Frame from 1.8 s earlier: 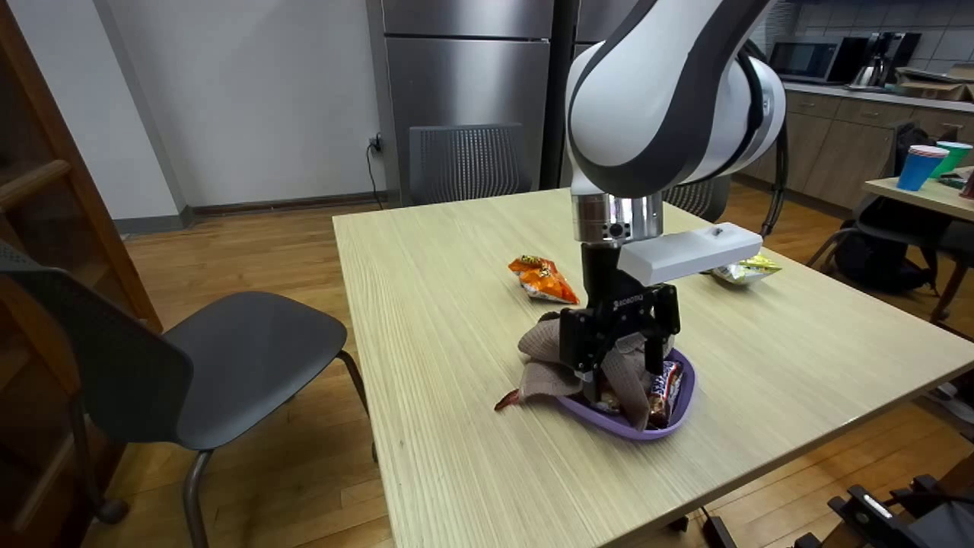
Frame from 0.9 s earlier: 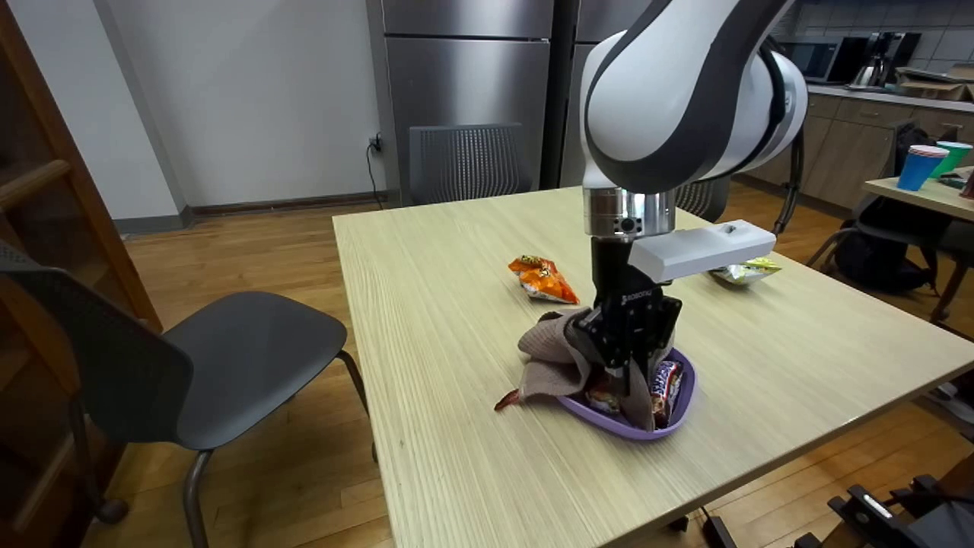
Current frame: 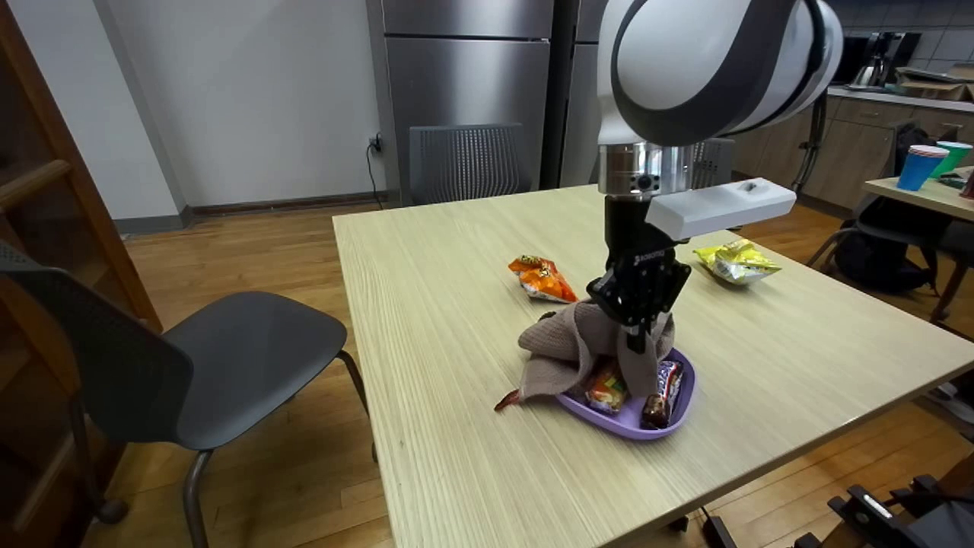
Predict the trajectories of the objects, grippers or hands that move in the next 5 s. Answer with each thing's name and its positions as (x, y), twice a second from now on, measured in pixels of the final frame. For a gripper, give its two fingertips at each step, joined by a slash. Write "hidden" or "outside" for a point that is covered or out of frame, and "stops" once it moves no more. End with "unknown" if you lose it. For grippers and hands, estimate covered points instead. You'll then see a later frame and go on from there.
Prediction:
brown cloth towel: (592, 347) (598, 332) (622, 320) (649, 328) (666, 339) (678, 353) (680, 372) (674, 378) (666, 386) (670, 395) (674, 403)
gripper: (639, 348)/(637, 348) (652, 306)/(651, 307) (687, 280)/(685, 281) (719, 281)/(718, 282) (740, 287)/(739, 289) (748, 308)/(747, 309) (754, 351)/(753, 352) (754, 375)/(753, 377) (757, 363)/(741, 389) (744, 353)/(699, 399) (722, 370)/(666, 408)

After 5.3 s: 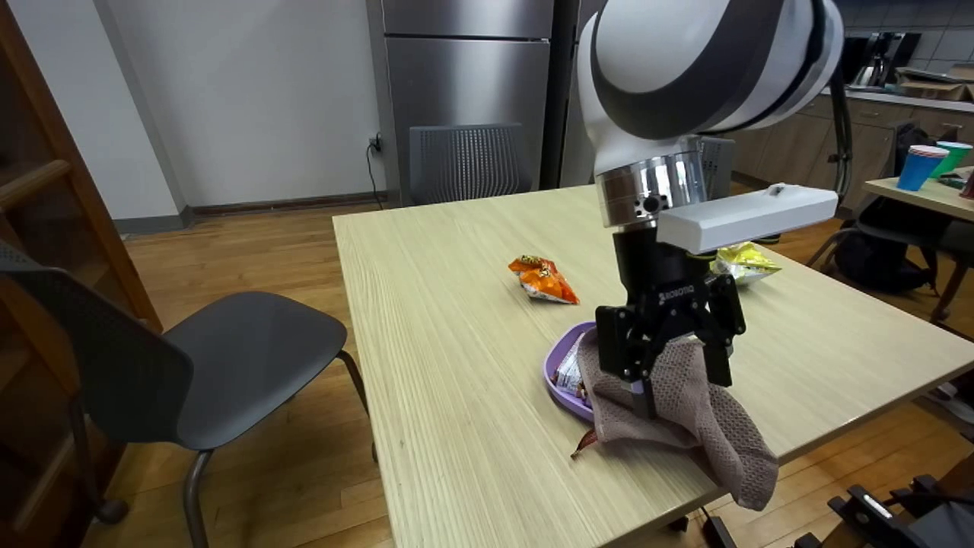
brown cloth towel: (674, 403) (674, 403) (674, 403) (673, 403) (671, 403) (666, 402) (660, 399) (652, 391) (646, 386) (639, 379) (633, 375)
gripper: (715, 382)/(652, 414) (718, 403)/(645, 422) (716, 409)/(641, 413) (700, 415)/(650, 415) (675, 417)/(671, 417) (665, 409)/(663, 409) (642, 386)/(640, 386) (626, 350)/(624, 349) (607, 326)/(605, 325) (589, 313)/(587, 312) (574, 300)/(572, 299)

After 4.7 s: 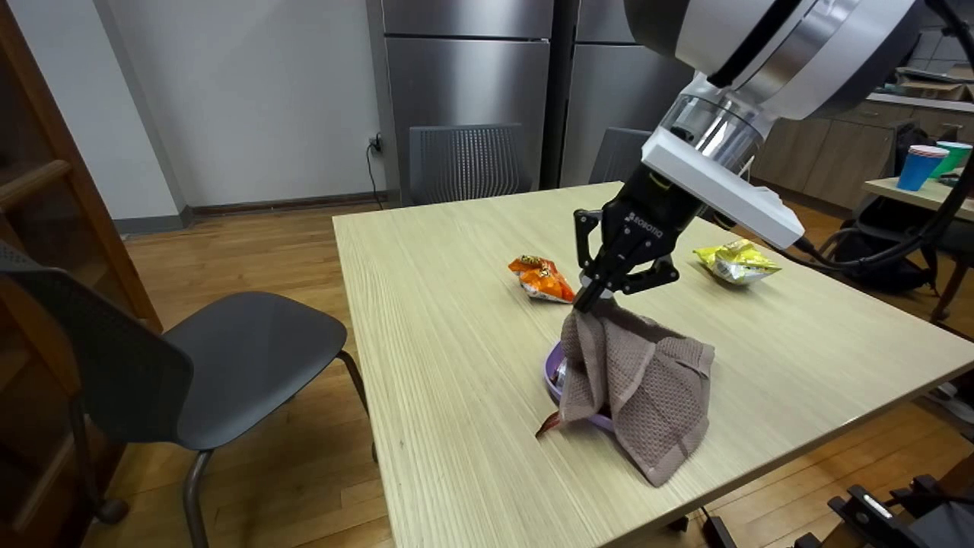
brown cloth towel: (635, 378) (632, 373) (620, 369) (607, 364) (602, 370) (605, 388) (605, 398) stops
gripper: (581, 308)/(579, 307) (568, 290)/(566, 289) (553, 268)/(552, 267) (533, 263)/(531, 262) (523, 282)/(521, 280) (529, 316)/(527, 315) (518, 347)/(516, 346) (516, 374)/(514, 373) (536, 388)/(510, 377) (567, 381)/(503, 359) (572, 378)/(504, 355)

